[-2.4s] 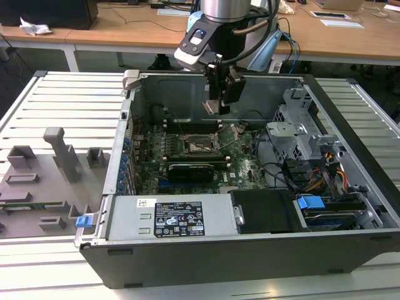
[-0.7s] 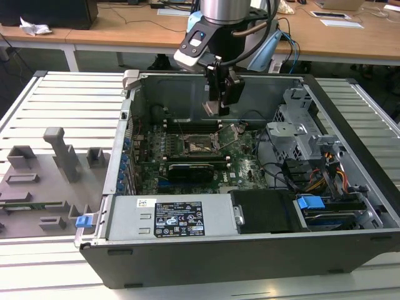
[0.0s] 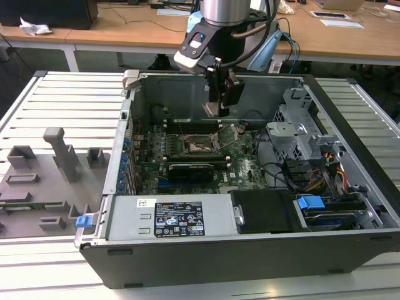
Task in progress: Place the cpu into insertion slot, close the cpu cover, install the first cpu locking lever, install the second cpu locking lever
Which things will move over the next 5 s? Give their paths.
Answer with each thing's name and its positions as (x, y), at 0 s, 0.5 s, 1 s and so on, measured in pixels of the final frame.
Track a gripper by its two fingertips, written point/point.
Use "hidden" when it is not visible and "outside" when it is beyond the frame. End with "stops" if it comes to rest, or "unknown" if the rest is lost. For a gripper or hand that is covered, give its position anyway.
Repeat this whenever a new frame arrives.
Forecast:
silver square CPU: (214, 109) (214, 109) (214, 109) (213, 110) (213, 111) (213, 112) (212, 114) (211, 115) stops
gripper: (222, 117)/(215, 104) (222, 117)/(214, 105) (222, 117)/(215, 105) (221, 118)/(215, 106) (221, 120)/(216, 107) (220, 121)/(216, 108) (218, 122)/(214, 110) stops

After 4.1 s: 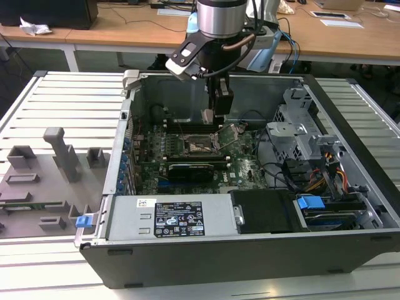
silver square CPU: (211, 116) (211, 117) (211, 117) (211, 117) (211, 117) (210, 118) (210, 121) (208, 124) (206, 126) (205, 128) (205, 130)
gripper: (218, 124)/(214, 111) (218, 125)/(214, 112) (218, 125)/(214, 112) (218, 125)/(214, 112) (218, 126)/(214, 113) (217, 126)/(214, 113) (217, 129)/(213, 116) (214, 132)/(211, 119) (211, 133)/(208, 121) (211, 136)/(208, 123) (210, 138)/(207, 125)

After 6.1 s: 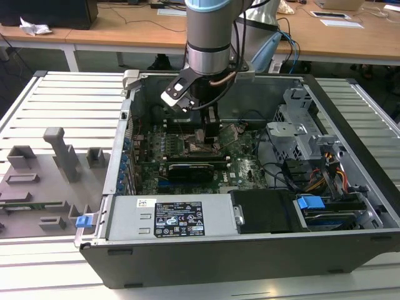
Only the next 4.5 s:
silver square CPU: (204, 136) (202, 137) (200, 138) (199, 139) (198, 140) stops
gripper: (209, 144)/(206, 131) (207, 145)/(205, 132) (204, 146)/(201, 134) (203, 147)/(201, 135) (203, 149)/(201, 137) (202, 150)/(201, 137) stops

